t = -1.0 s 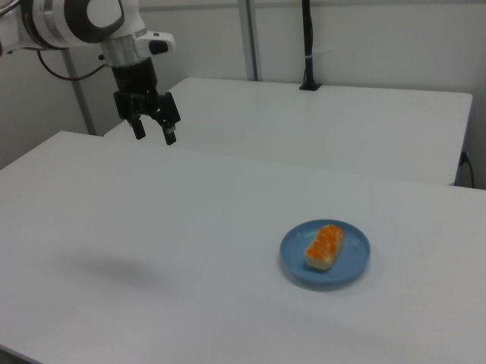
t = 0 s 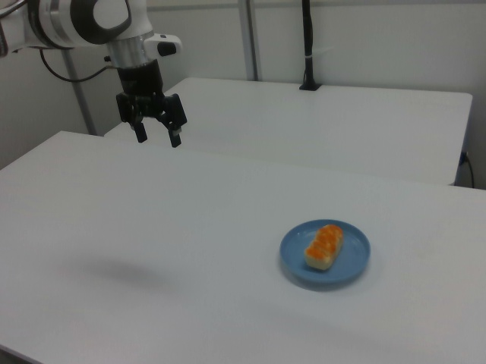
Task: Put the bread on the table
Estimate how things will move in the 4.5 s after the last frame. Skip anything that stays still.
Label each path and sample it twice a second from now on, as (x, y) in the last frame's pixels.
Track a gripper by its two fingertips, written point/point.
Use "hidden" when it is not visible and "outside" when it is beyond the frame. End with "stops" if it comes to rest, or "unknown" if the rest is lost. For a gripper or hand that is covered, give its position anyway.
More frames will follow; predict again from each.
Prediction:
orange-topped bread roll: (324, 247) (324, 247) (324, 247) (324, 247) (324, 247) (308, 239) (276, 221) (252, 214) (246, 224) (246, 224)
gripper: (177, 146)/(146, 142) (243, 165)/(207, 161) (333, 239)/(299, 229) (344, 257)/(310, 245) (340, 257)/(310, 246) (334, 251)/(324, 247) (290, 216)/(283, 214) (255, 222)/(241, 219) (244, 195)/(216, 191) (172, 144)/(144, 141)

